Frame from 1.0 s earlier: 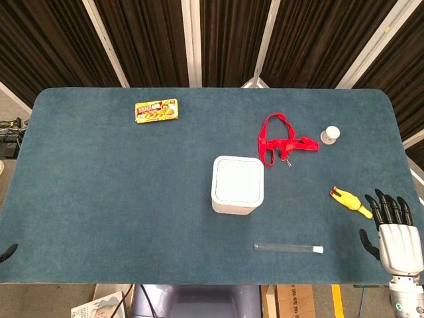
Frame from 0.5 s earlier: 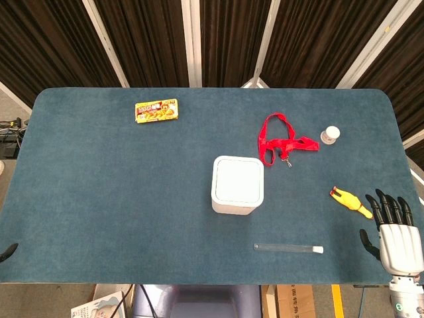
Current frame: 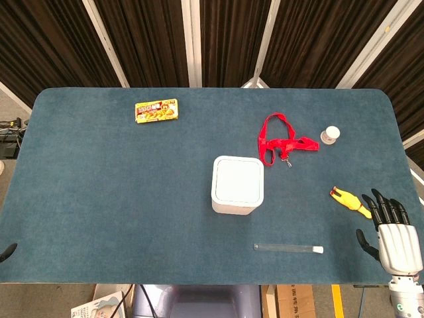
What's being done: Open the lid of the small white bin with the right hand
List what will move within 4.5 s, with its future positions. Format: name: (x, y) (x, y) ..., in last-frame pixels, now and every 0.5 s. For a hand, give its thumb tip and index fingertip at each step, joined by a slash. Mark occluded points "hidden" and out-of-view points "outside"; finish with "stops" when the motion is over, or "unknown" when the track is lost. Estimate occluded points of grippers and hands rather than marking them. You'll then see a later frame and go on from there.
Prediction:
right robot hand: (358, 230)/(363, 195) (346, 221)/(349, 185) (317, 207)/(306, 179) (292, 207)/(274, 183) (281, 210)/(262, 187) (271, 214)/(251, 192) (264, 215)/(245, 194) (267, 210)/(250, 189) (317, 199)/(315, 159) (348, 215)/(352, 177)

